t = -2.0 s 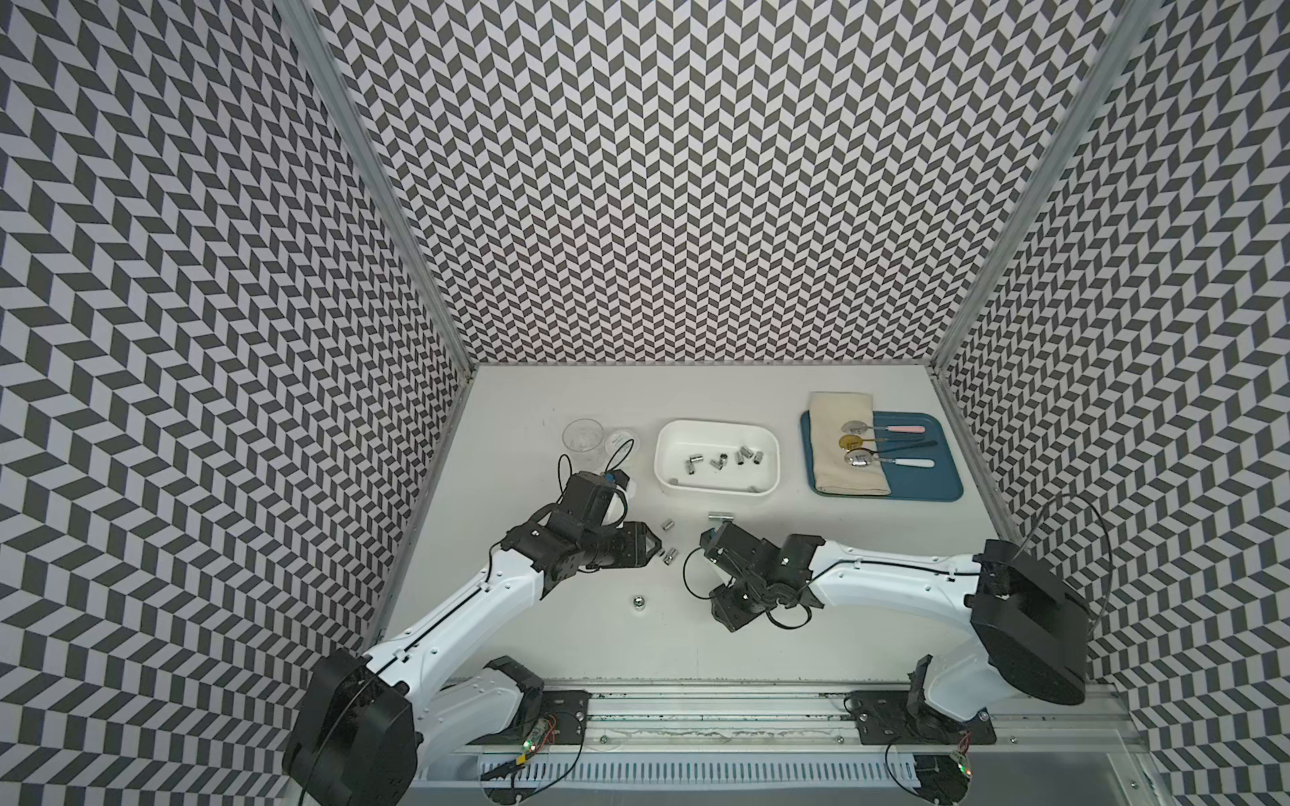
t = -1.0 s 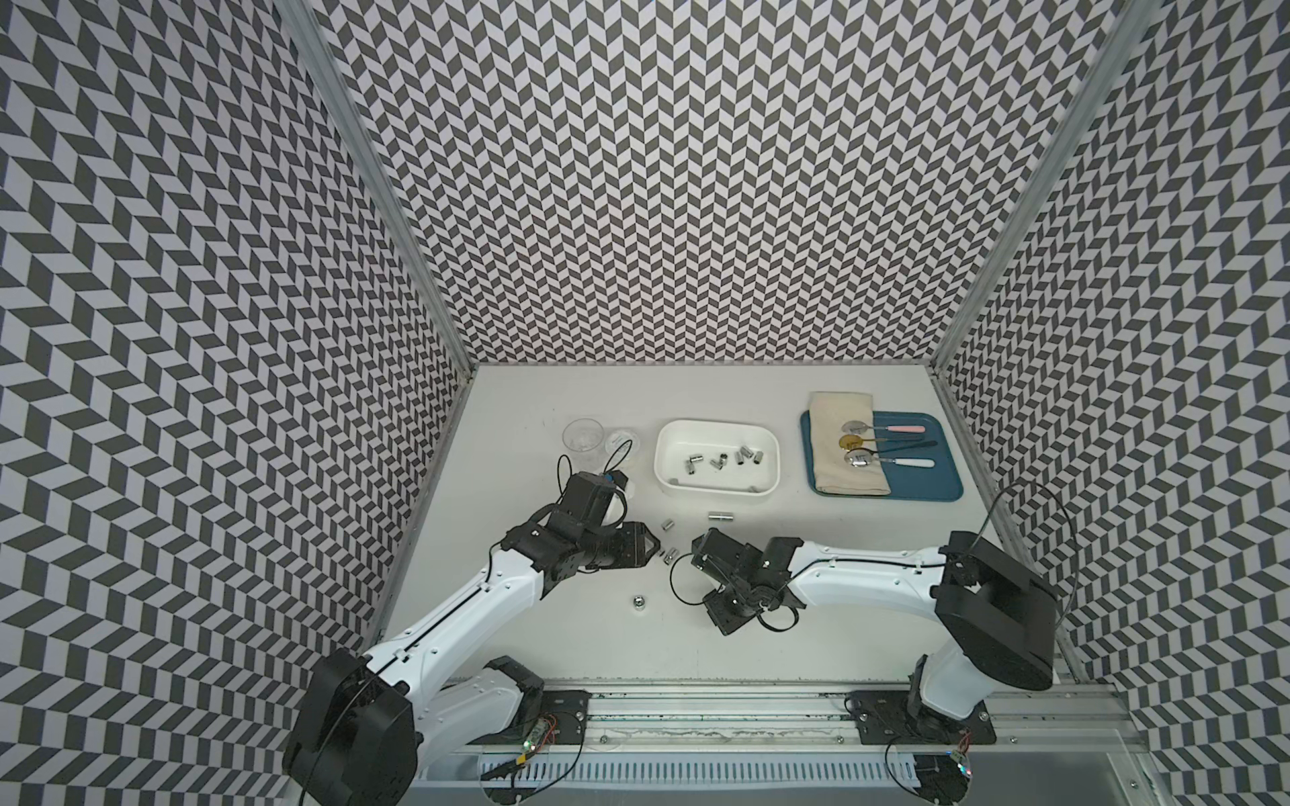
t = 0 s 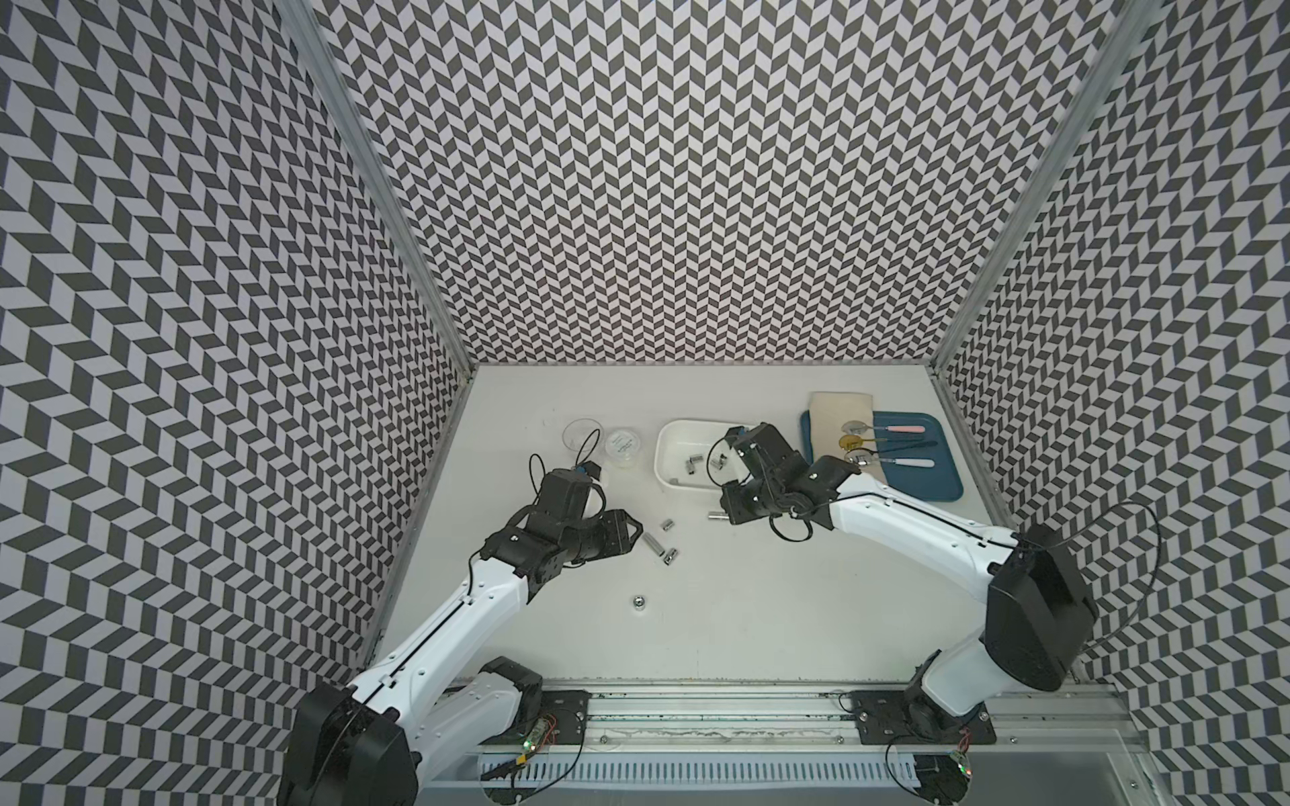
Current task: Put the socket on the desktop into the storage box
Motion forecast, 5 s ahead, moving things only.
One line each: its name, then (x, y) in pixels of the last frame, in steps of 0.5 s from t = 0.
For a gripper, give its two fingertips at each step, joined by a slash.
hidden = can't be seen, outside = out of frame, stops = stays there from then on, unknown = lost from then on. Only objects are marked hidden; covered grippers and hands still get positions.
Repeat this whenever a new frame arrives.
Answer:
robot's left gripper: (623, 533)/(642, 529) (623, 528)/(641, 523) (622, 532)/(640, 527) (622, 534)/(640, 529) (621, 536)/(639, 531) (620, 537)/(638, 531) (627, 555)/(647, 550) (630, 575)/(653, 570) (630, 597)/(655, 593) (629, 606)/(648, 604) (636, 602)/(647, 601)
robot's right gripper: (723, 503)/(731, 501) (733, 460)/(741, 460) (728, 443)/(736, 443) (725, 444)/(738, 445) (729, 445)/(742, 446) (724, 455)/(739, 454) (728, 525)/(743, 519) (735, 580)/(749, 569) stops

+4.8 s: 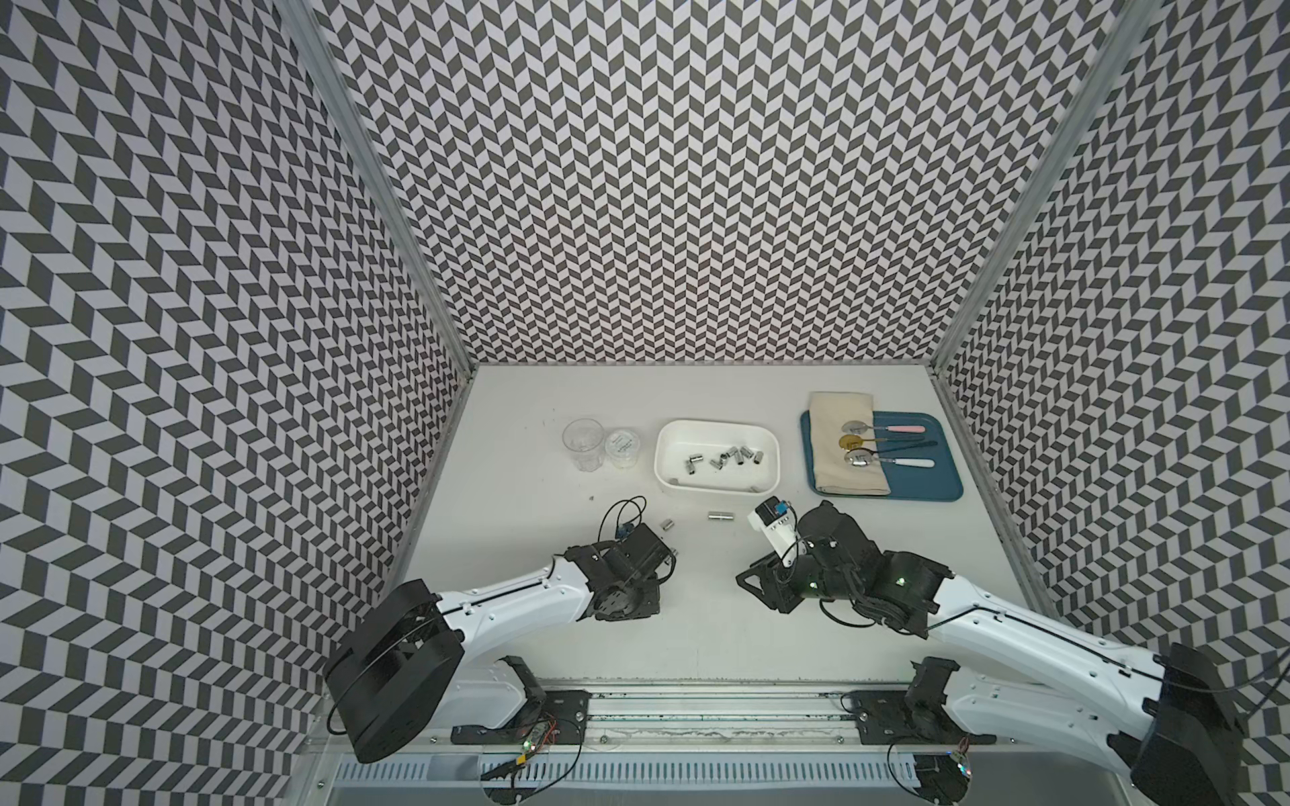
robot's left gripper: (636, 603)/(645, 602) (643, 593)/(653, 593) (668, 544)/(678, 543) (668, 490)/(678, 489) (670, 463)/(679, 462) (673, 455)/(682, 454) (668, 454)/(684, 452) (666, 443)/(682, 441) (648, 473)/(672, 469) (631, 507)/(659, 504) (625, 525)/(652, 521)
robot's right gripper: (737, 581)/(751, 571) (738, 579)/(752, 569) (748, 562)/(763, 557) (750, 546)/(766, 543) (747, 530)/(763, 527) (747, 529)/(763, 527) (746, 530)/(763, 528) (744, 533)/(763, 530) (740, 538)/(763, 535) (725, 535)/(757, 533) (709, 519)/(743, 520)

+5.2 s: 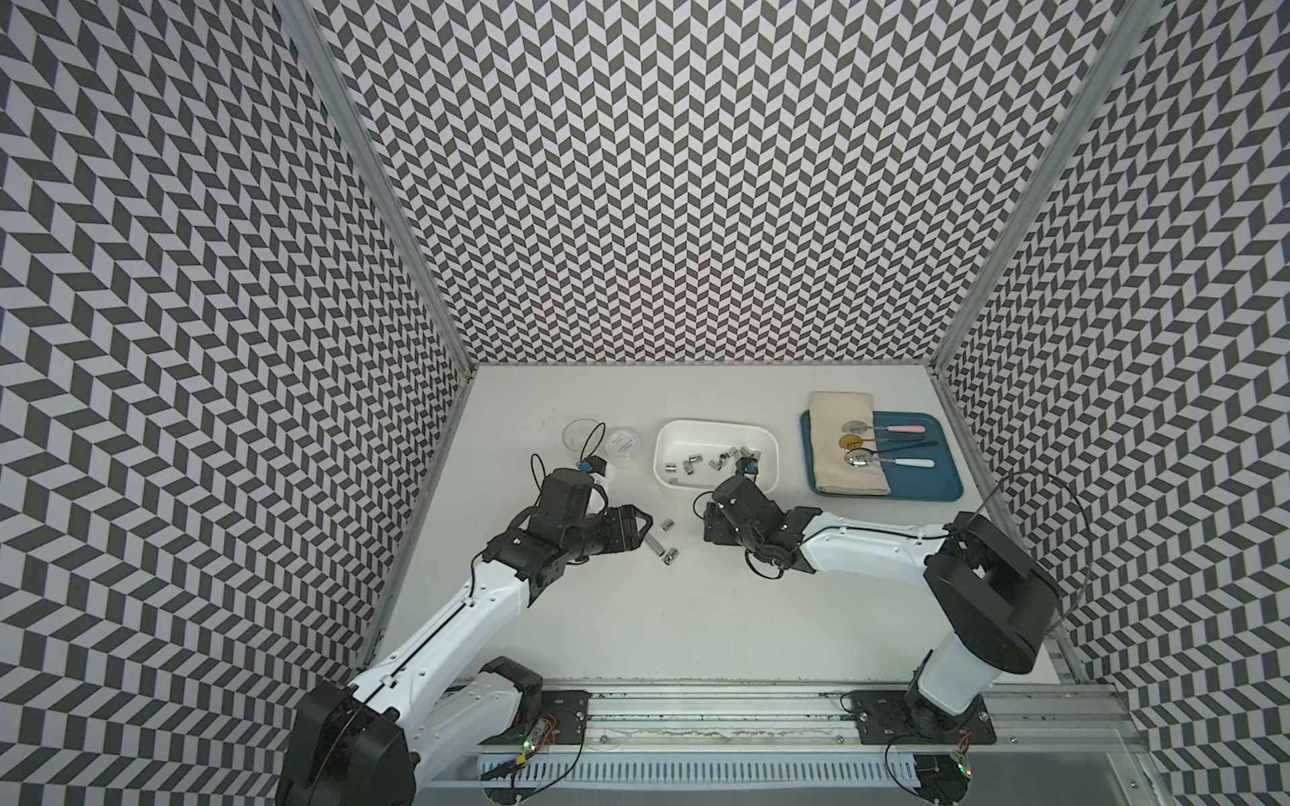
robot's right gripper: (705, 515)/(740, 518) (703, 513)/(738, 516) (701, 510)/(734, 514) (699, 509)/(731, 511) (704, 510)/(732, 512) (709, 513)/(733, 515) (709, 527)/(734, 527) (698, 498)/(723, 498) (691, 452)/(714, 453) (682, 443)/(704, 444) (681, 446)/(706, 447)

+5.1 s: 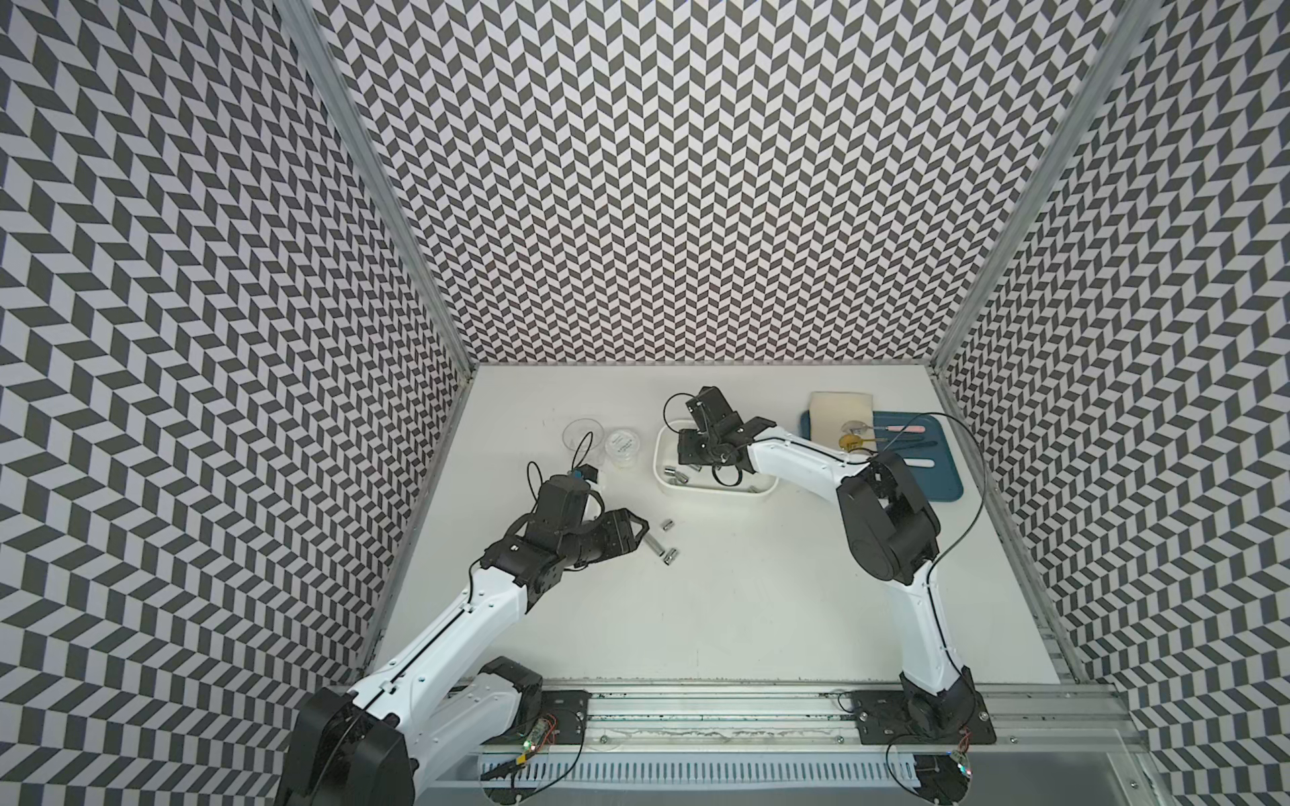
robot's left gripper: (623, 533)/(647, 526) (622, 535)/(645, 526) (621, 539)/(644, 531) (634, 549)/(657, 541) (641, 541)/(664, 533) (642, 544)/(662, 539) (640, 545)/(654, 541) (642, 542)/(650, 540) (641, 540)/(649, 539) (647, 496)/(656, 494) (660, 452)/(669, 450)
robot's right gripper: (680, 446)/(706, 447) (693, 449)/(720, 449) (711, 498)/(734, 494) (727, 542)/(747, 533) (735, 561)/(755, 551) (736, 564)/(755, 554) (735, 563)/(755, 554) (735, 563)/(754, 553) (735, 562)/(754, 553) stops

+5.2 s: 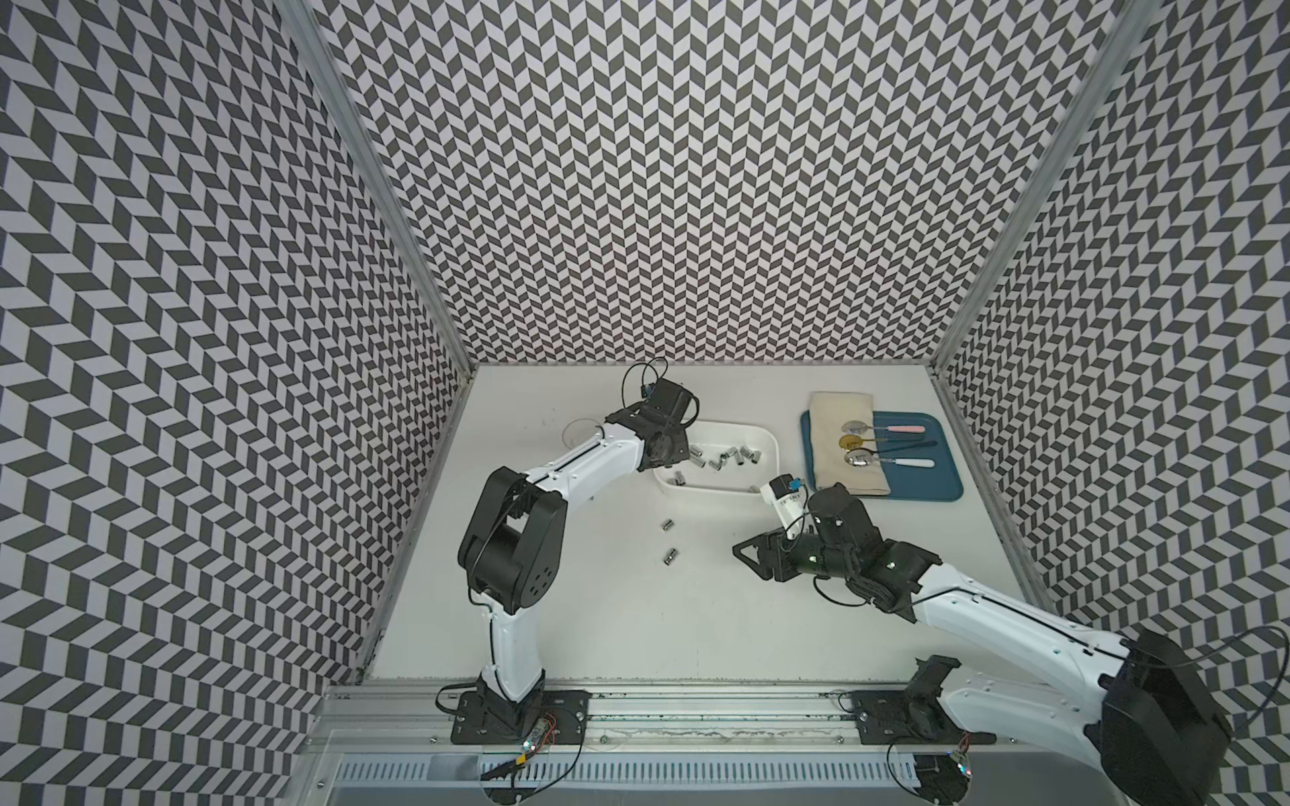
robot's left gripper: (662, 450)/(671, 448) (665, 459)/(673, 458) (663, 457)/(677, 455) (660, 456)/(677, 453) (653, 481)/(670, 478) (636, 503)/(653, 500) (607, 528)/(625, 522) (600, 529)/(619, 521) (597, 537)/(614, 528) stops
robot's right gripper: (733, 551)/(752, 544) (734, 549)/(753, 543) (735, 548)/(755, 542) (739, 550)/(761, 543) (739, 544)/(762, 537) (735, 542)/(758, 534) (703, 550)/(727, 539) (674, 557)/(698, 542) (665, 559)/(687, 540) (664, 564)/(684, 545) (662, 566)/(680, 549)

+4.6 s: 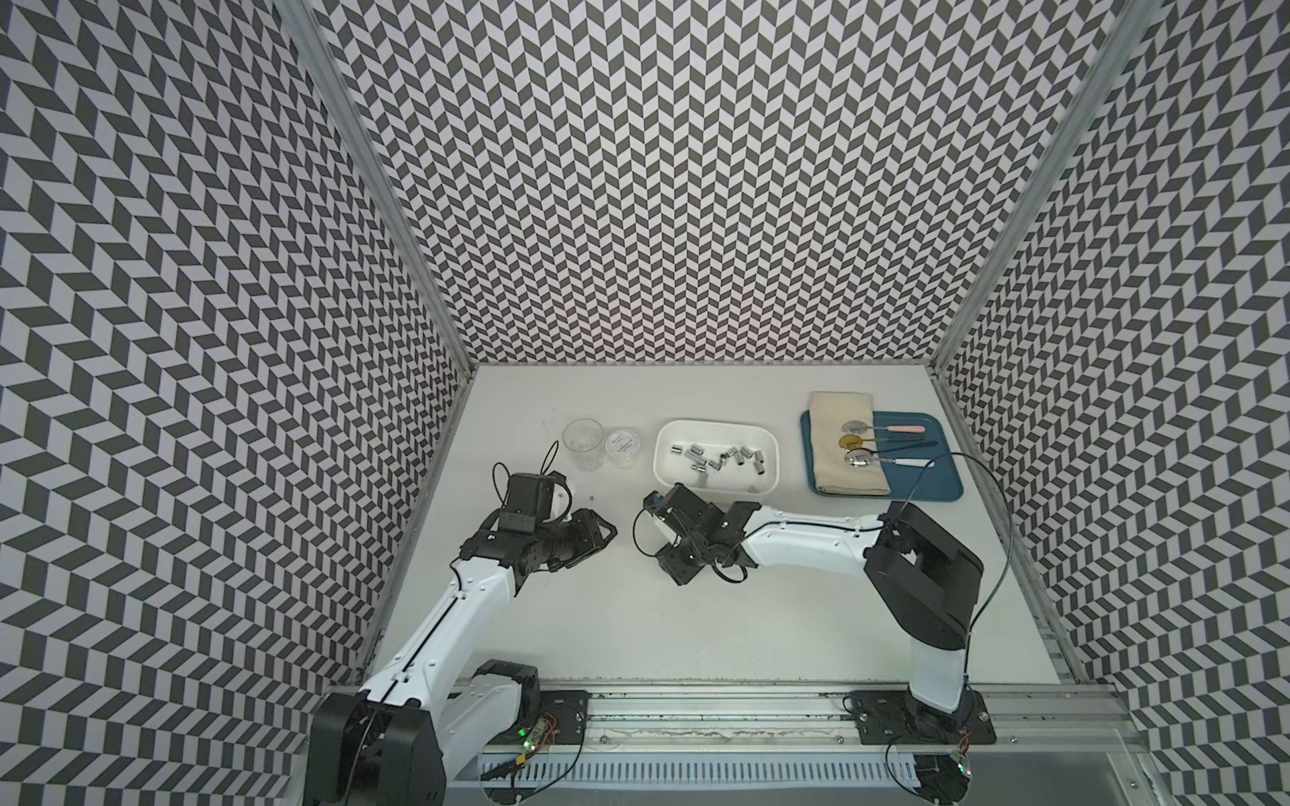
robot's left gripper: (599, 541)/(615, 531) (598, 541)/(614, 531) (598, 541)/(614, 531) (598, 541)/(614, 531) (606, 541)/(621, 531) (634, 528)/(650, 519) (643, 522)/(658, 513) (642, 522)/(658, 513) (642, 522)/(658, 513) (635, 522)/(652, 514) (635, 511)/(655, 507)
robot's right gripper: (663, 565)/(682, 547) (663, 566)/(680, 550) (665, 563)/(676, 553) (665, 559)/(676, 549) (683, 518)/(695, 510) (705, 458)/(718, 455) (707, 441)/(719, 438) (708, 444)/(721, 443) (705, 445)/(723, 443) (718, 448)/(737, 446) (739, 488)/(757, 484)

